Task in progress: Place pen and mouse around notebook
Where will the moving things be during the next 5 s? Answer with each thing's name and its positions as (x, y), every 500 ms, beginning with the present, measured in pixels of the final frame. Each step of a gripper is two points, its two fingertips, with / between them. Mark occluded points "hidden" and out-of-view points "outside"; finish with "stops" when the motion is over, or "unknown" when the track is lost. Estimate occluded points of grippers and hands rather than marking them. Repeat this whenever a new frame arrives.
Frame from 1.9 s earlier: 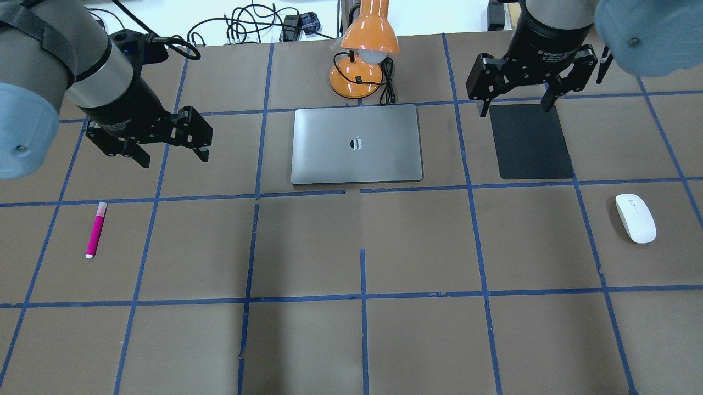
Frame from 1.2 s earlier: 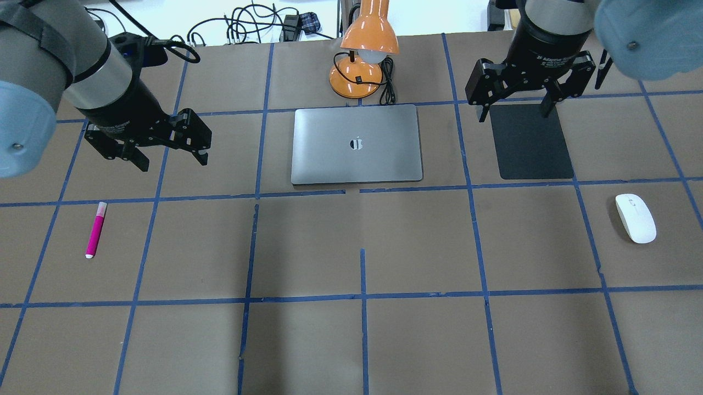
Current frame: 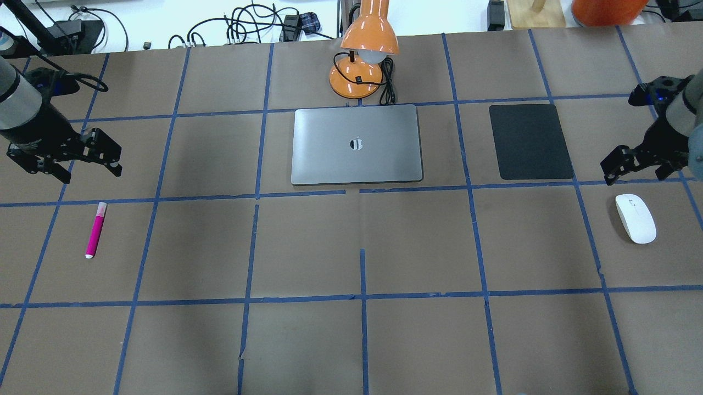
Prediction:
pink marker pen: (96, 230) (96, 230) (96, 230) (96, 230) (96, 230) (96, 230) (96, 230) (96, 230) (96, 231) (95, 226) (90, 208)
white computer mouse: (635, 218) (635, 218) (635, 218) (635, 218) (635, 218) (638, 216) (642, 189) (597, 152) (547, 135) (538, 137) (534, 141)
robot's left gripper: (72, 179)/(119, 172) (57, 192)/(100, 189) (69, 207)/(108, 206) (78, 210)/(115, 211) (78, 216)/(112, 216) (83, 218)/(109, 218) (86, 220)/(109, 220) (89, 222)/(109, 222) (96, 225)/(103, 225) (90, 225)/(96, 225) (82, 204)/(88, 203)
robot's right gripper: (609, 180)/(657, 175) (612, 206)/(655, 202) (615, 216)/(656, 209) (615, 219)/(656, 212) (613, 220)/(653, 213) (619, 220)/(646, 215) (632, 197)/(660, 192) (576, 142)/(604, 139) (529, 134)/(554, 133) (523, 140)/(547, 140) (518, 136)/(552, 135)

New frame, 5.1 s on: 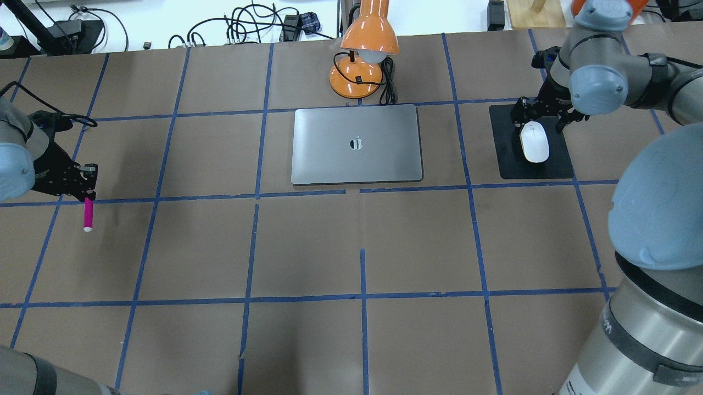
pink marker pen: (89, 204) (139, 170) (209, 165) (263, 173) (316, 180) (349, 191) (354, 205) (356, 214) (358, 217) stops
robot's left gripper: (86, 198)/(93, 197) (134, 161)/(141, 159) (206, 163)/(212, 159) (278, 174)/(282, 169) (322, 183)/(325, 177) (346, 194)/(348, 188) (348, 212)/(349, 206) (349, 218)/(350, 212) (352, 223)/(353, 217) (348, 229)/(354, 203) (313, 210)/(338, 180)
robot's right gripper: (519, 130)/(556, 130) (521, 97)/(564, 94) (503, 98)/(556, 93) (485, 108)/(542, 103) (483, 115)/(539, 109) (482, 110)/(538, 104) (482, 110)/(538, 104) (484, 110)/(541, 104) stops

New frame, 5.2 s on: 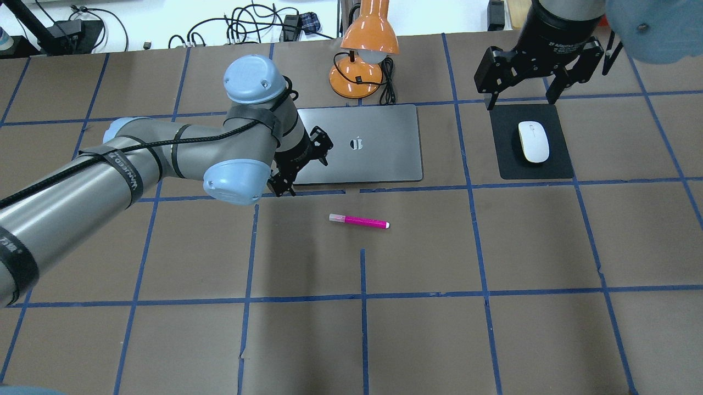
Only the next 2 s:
robot's left gripper: (292, 192)/(322, 165) (241, 166)/(281, 148) (189, 147)/(237, 135) (156, 142)/(208, 141) (150, 146)/(203, 146)

